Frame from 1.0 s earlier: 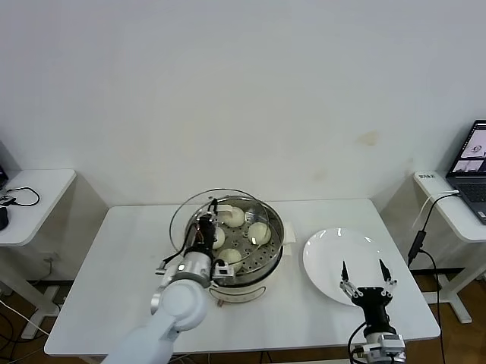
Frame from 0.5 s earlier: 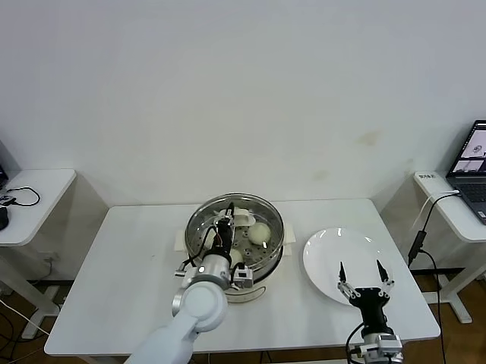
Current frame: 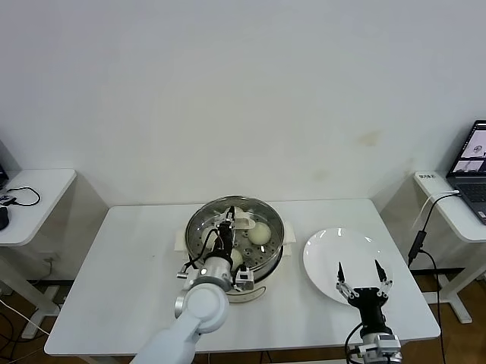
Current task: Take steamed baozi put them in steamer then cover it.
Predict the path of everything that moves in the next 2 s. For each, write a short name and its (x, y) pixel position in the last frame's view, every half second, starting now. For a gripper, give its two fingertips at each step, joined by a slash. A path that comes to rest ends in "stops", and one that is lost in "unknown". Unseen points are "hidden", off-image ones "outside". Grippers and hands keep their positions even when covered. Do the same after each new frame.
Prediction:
robot's left gripper: (234, 206)/(235, 208) (232, 204)/(233, 209) (226, 205)/(231, 224) (204, 229)/(228, 252) (132, 260)/(172, 266)
robot's right gripper: (376, 260)/(342, 261) (374, 260)/(340, 262) (374, 262)/(340, 264) (378, 262)/(343, 265) (376, 267)/(342, 272)

